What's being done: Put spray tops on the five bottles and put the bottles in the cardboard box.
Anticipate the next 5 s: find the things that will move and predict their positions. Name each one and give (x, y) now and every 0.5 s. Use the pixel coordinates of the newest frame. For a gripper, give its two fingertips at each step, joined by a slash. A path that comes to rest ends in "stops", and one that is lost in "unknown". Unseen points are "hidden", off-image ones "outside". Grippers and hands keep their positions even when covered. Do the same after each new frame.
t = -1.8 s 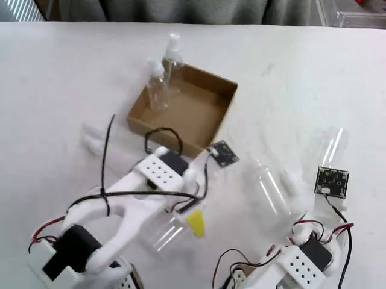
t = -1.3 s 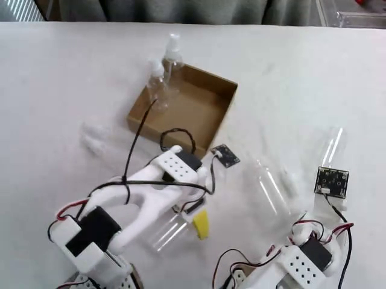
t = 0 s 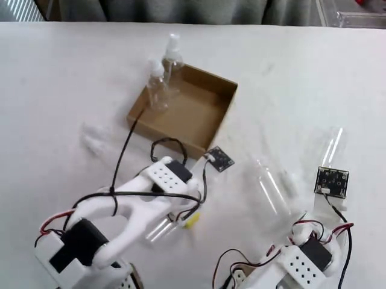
clear plastic bottle: (165, 225) (147, 197) (126, 183) (126, 183) (126, 183) (124, 185) (123, 187) stops
left gripper: (167, 213)/(187, 228) (151, 179)/(171, 191) (122, 167)/(145, 173) (122, 167)/(144, 172) (121, 167)/(144, 173) (121, 169)/(143, 175) (121, 171)/(144, 178) (122, 173)/(145, 179) stops
right gripper: (306, 211)/(315, 214) (314, 210)/(321, 214) (315, 197)/(326, 200) (307, 167)/(324, 170) (296, 157)/(317, 161) (284, 170)/(303, 173) (288, 178)/(304, 181) (305, 178)/(317, 182) (321, 179)/(330, 183) (356, 202)/(362, 196) (369, 197)/(377, 196)

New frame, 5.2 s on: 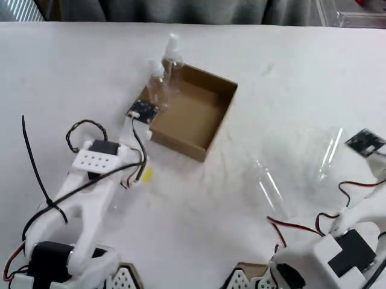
clear plastic bottle: (123, 190) (123, 190) (125, 193) (126, 193) (126, 193) (121, 175) (116, 156) (111, 145) (107, 158) stops
white spray top: hidden hidden hidden hidden hidden hidden hidden (252, 28) (170, 30) (139, 50) (125, 53)
left gripper: (123, 175)/(147, 181) (123, 175)/(147, 181) (126, 177)/(149, 184) (127, 177)/(150, 185) (127, 177)/(150, 185) (117, 160)/(145, 167) (107, 143)/(141, 148) (99, 130)/(137, 136) (96, 137)/(135, 146) stops
right gripper: (374, 196)/(382, 196) outside outside outside outside outside outside (241, 7)/(270, 8) (151, 12)/(190, 5) (117, 37)/(151, 25) (106, 43)/(134, 31)

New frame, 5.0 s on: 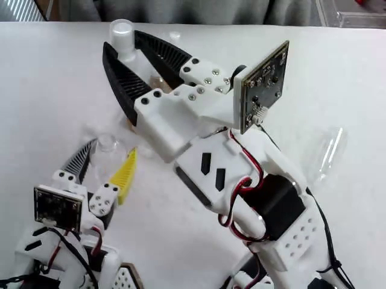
clear plastic bottle: (107, 160) (107, 160) (104, 159) (93, 144) (96, 108) (108, 98) (122, 98) (137, 99) (141, 103) (145, 107) (148, 109)
white spray top: (125, 53) (115, 87) (105, 133) (90, 113) (83, 77) (94, 66) (112, 68) (130, 73) (137, 78) (144, 81) (146, 81)
left gripper: (96, 139)/(135, 148) (97, 139)/(135, 149) (92, 138)/(133, 147) (77, 125)/(122, 126) (75, 94)/(119, 88) (88, 82)/(128, 74) (105, 82)/(142, 76) (123, 84)/(155, 81) (128, 87)/(160, 86) (133, 87)/(163, 89) (136, 88)/(165, 91)
right gripper: (106, 43)/(134, 31) (98, 69)/(129, 54) (109, 69)/(152, 48) (173, 56)/(181, 55) (230, 112)/(237, 111) (245, 130)/(252, 129) stops

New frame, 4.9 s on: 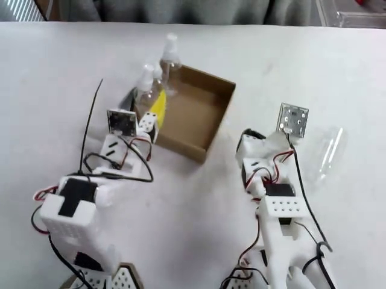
clear plastic bottle: (147, 108) (149, 109) (151, 110) (151, 111) (151, 113) stops
white spray top: (146, 81) (149, 82) (151, 82) (151, 86) (150, 95) (153, 96) stops
left gripper: (136, 87)/(164, 90) (138, 90)/(166, 94) (141, 93)/(169, 98) (139, 94)/(171, 100) (136, 96)/(177, 104) (135, 101)/(177, 110) (130, 126)/(173, 136) (121, 146)/(164, 152) (110, 159)/(140, 161) (109, 165)/(117, 165) (109, 167)/(115, 168)
right gripper: (244, 132)/(250, 129) (244, 132)/(250, 129) (244, 132)/(250, 129) (246, 132)/(252, 129) (249, 132)/(255, 129) (249, 132)/(255, 129) (249, 132)/(255, 129) (254, 133)/(260, 131) (268, 132)/(275, 131) (290, 133)/(301, 134) (318, 143)/(338, 148)

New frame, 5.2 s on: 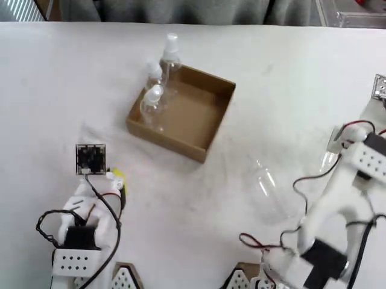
clear plastic bottle: (329, 155) (329, 155) hidden hidden hidden (197, 199) stops
left gripper: (109, 168)/(115, 169) (109, 168)/(115, 169) (98, 169)/(104, 169) (88, 171)/(94, 170) (87, 176)/(93, 176) (87, 177)/(93, 178) (86, 175)/(92, 175) (84, 172)/(91, 171) (86, 167)/(94, 168) (104, 158)/(115, 164) (177, 183)/(178, 195)
right gripper: (329, 148)/(353, 154) (318, 148)/(341, 158) (298, 138)/(321, 145) (277, 129)/(301, 133) (213, 184)/(232, 173) (190, 212)/(205, 192) (207, 216)/(222, 196) (230, 217)/(246, 199) (256, 216)/(273, 202) (294, 208)/(311, 202) (329, 202)/(342, 201)

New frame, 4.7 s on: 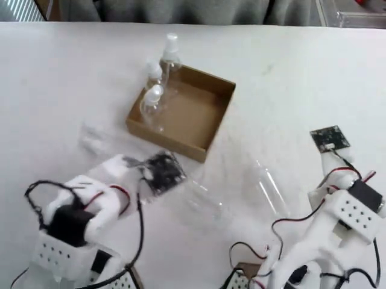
clear plastic bottle: (198, 199) (198, 199) (198, 199) (198, 199) (198, 199) (198, 199) (199, 199) (200, 198) (200, 189) (199, 189) (207, 203)
left gripper: (145, 164)/(152, 176) (198, 196)/(196, 208) (195, 173)/(196, 188) (172, 145)/(180, 156) (123, 136)/(132, 141) (95, 138)/(104, 140) (74, 142)/(83, 142) (57, 144)/(66, 143) stops
right gripper: (311, 208)/(326, 205) (341, 197)/(353, 199) (327, 197)/(340, 196) (281, 194)/(292, 188) (240, 206)/(249, 199) (232, 211)/(240, 204) (231, 214)/(239, 207) (230, 212)/(237, 205) (234, 194)/(242, 189) (227, 184)/(235, 181) (226, 181)/(235, 178)

